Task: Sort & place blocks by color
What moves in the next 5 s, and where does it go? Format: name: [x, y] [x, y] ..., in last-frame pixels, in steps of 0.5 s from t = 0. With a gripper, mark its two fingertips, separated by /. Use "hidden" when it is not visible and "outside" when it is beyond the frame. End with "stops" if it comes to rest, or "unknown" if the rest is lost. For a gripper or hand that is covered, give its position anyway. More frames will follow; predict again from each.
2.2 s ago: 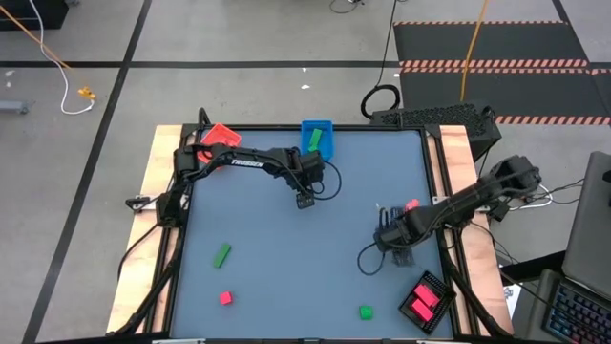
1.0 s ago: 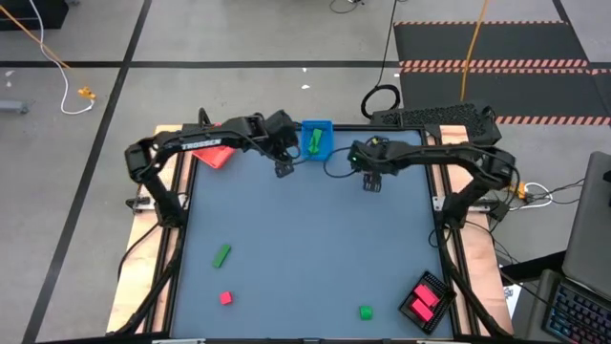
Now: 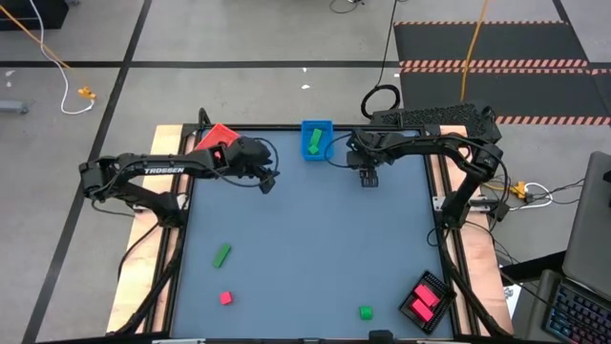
pink cylinder block: hidden hidden [333, 175] [310, 184] [308, 179] [307, 181] [306, 184] [305, 186] [266, 159] [234, 137] [229, 138]
robot's left gripper: [272, 162]/[279, 173] [278, 170]/[284, 181] [283, 172]/[288, 185] [299, 176]/[302, 192] [301, 177]/[304, 194] [300, 174]/[305, 190] [307, 176]/[311, 192] [308, 181]/[310, 189] [285, 161]/[290, 168] [230, 127]/[237, 130] [214, 131]/[224, 135]
robot's right gripper: [360, 172]/[360, 159] [362, 183]/[362, 177] [333, 180]/[333, 173] [308, 189]/[308, 181] [304, 184]/[305, 176] [302, 193]/[302, 185] [302, 195]/[302, 186] [301, 194]/[302, 183] [309, 185]/[314, 169] [310, 189]/[315, 173] [310, 191]/[315, 174]

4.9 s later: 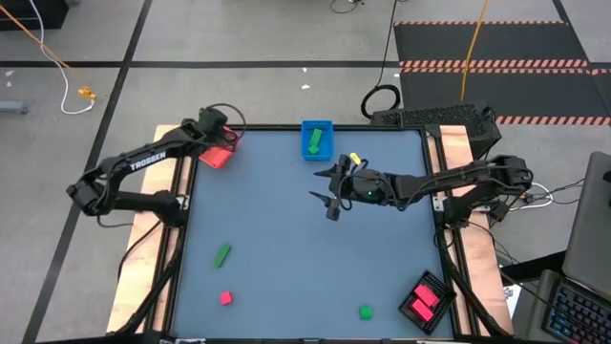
long green block: [221, 255] [221, 255] [221, 255] [221, 255] [221, 255] [221, 255] [221, 255] hidden [295, 193] [302, 166] [315, 156]
robot's left gripper: [212, 129]/[220, 132] [214, 137]/[228, 143] [228, 170]/[240, 177] [218, 207]/[230, 216] [212, 234]/[225, 245] [218, 245]/[231, 256] [219, 246]/[230, 257] [232, 245]/[235, 250] [277, 208]/[280, 213] [303, 158]/[306, 163] [314, 146]/[317, 151]
robot's right gripper: [309, 191]/[314, 174] [312, 191]/[317, 174] [314, 193]/[318, 176] [315, 193]/[319, 176] [318, 193]/[322, 176] [318, 193]/[322, 176] [319, 194]/[323, 177] [319, 194]/[323, 177] [321, 184]/[328, 168] [332, 170]/[342, 156] [334, 177]/[343, 161]

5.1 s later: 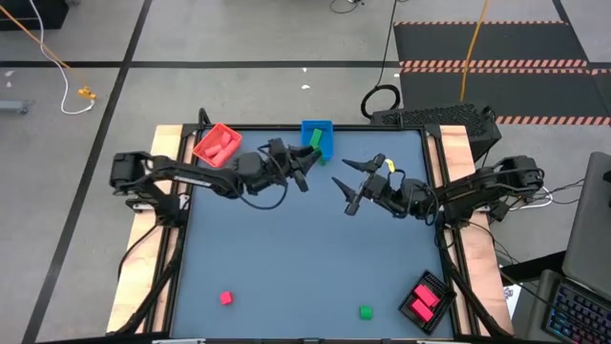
long green block: [318, 156] [330, 162] [337, 165] [338, 166] [341, 170] [340, 170] [338, 168] [330, 153] [321, 138] [316, 131] [317, 139]
robot's left gripper: [317, 147]/[320, 151] [328, 150]/[331, 154] [336, 157]/[339, 162] [337, 160]/[340, 167] [334, 159]/[338, 167] [303, 165]/[307, 173] [288, 172]/[292, 180] [291, 164]/[295, 172] [291, 165]/[295, 173] [292, 168]/[296, 176] [290, 174]/[294, 182]
robot's right gripper: [333, 177]/[342, 161] [331, 174]/[340, 159] [330, 171]/[339, 157] [333, 167]/[337, 162] [335, 165]/[336, 162] [333, 167]/[335, 164] [332, 167]/[334, 165] [321, 152]/[322, 150] [323, 133]/[324, 131] [312, 131]/[313, 130] [313, 134]/[317, 129]

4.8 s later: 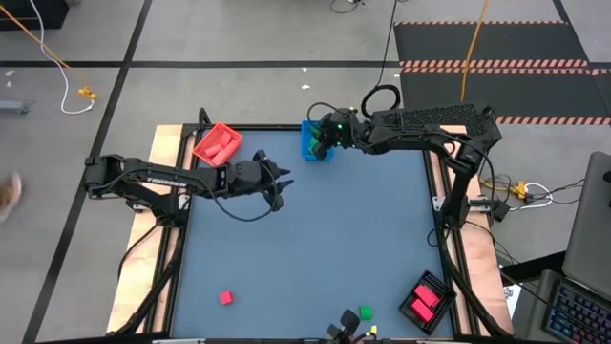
long green block: [316, 135] [318, 144] stops
robot's left gripper: [290, 172]/[294, 180] [290, 176]/[293, 184] [293, 176]/[296, 185] [295, 197]/[295, 206] [294, 199]/[294, 208] [297, 210]/[296, 219] [296, 220]/[296, 229] [292, 228]/[294, 236] [288, 232]/[290, 239] stops
robot's right gripper: [313, 134]/[316, 131] [312, 132]/[318, 125] [314, 163]/[315, 153] [322, 212]/[323, 202] [347, 267]/[342, 256] [364, 298]/[355, 288] [372, 309]/[356, 295] [379, 319]/[362, 310] [378, 321]/[360, 316] [374, 320]/[358, 316] [371, 319]/[361, 316]

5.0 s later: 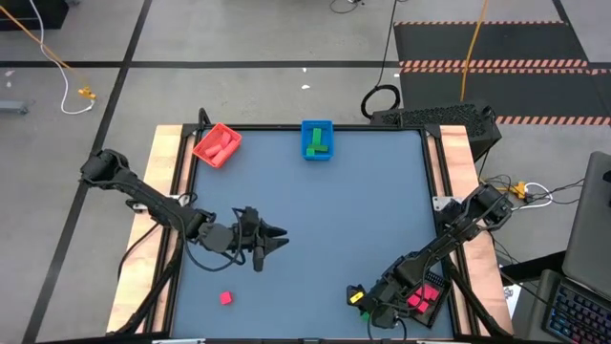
green cube: [367, 314] [366, 319] [353, 304] [341, 289] [324, 229] [310, 169] [313, 155] [316, 141] stops
robot's left gripper: [287, 233]/[289, 240] [287, 235]/[289, 242] [287, 233]/[289, 241] [287, 232]/[289, 240] [293, 234]/[296, 243] [297, 228]/[300, 237] [300, 208]/[304, 216] [299, 216]/[303, 224] [253, 248]/[257, 255] [239, 285]/[242, 294] [225, 287]/[233, 308]
robot's right gripper: [371, 319]/[361, 316] [367, 322]/[359, 320] [362, 320]/[355, 316] [347, 296]/[340, 290] [320, 241]/[316, 233] [308, 163]/[308, 155] [314, 138]/[316, 130] [312, 132]/[317, 121] [303, 154]/[306, 140] [306, 210]/[303, 192] [331, 209]/[329, 191]

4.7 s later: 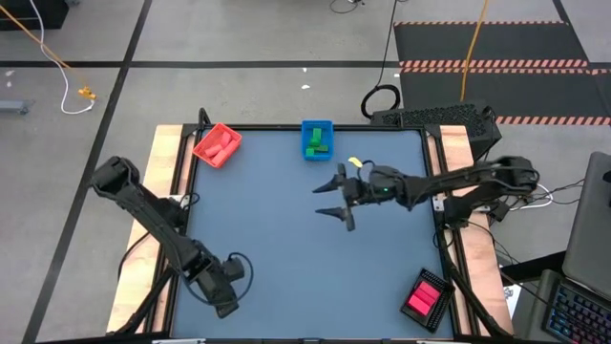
red cube: hidden hidden hidden [270, 233] [299, 222] [321, 213] [324, 216] [324, 218] [327, 218] [346, 235] [375, 270]
robot's left gripper: [228, 292]/[233, 305] [224, 286]/[231, 308] [223, 291]/[226, 298] [257, 264]/[260, 272] [311, 218]/[313, 225] [326, 211]/[327, 216] [328, 215]/[329, 220] [328, 217]/[329, 223] [325, 210]/[328, 224] [301, 191]/[308, 208] [307, 194]/[311, 208]
robot's right gripper: [314, 210]/[312, 192] [338, 207]/[337, 189] [340, 204]/[339, 186] [340, 205]/[339, 186] [337, 228]/[338, 207] [332, 228]/[335, 205] [318, 230]/[321, 208] [318, 223]/[319, 211] [319, 219]/[320, 211] [338, 231]/[337, 222] [372, 279]/[369, 271]

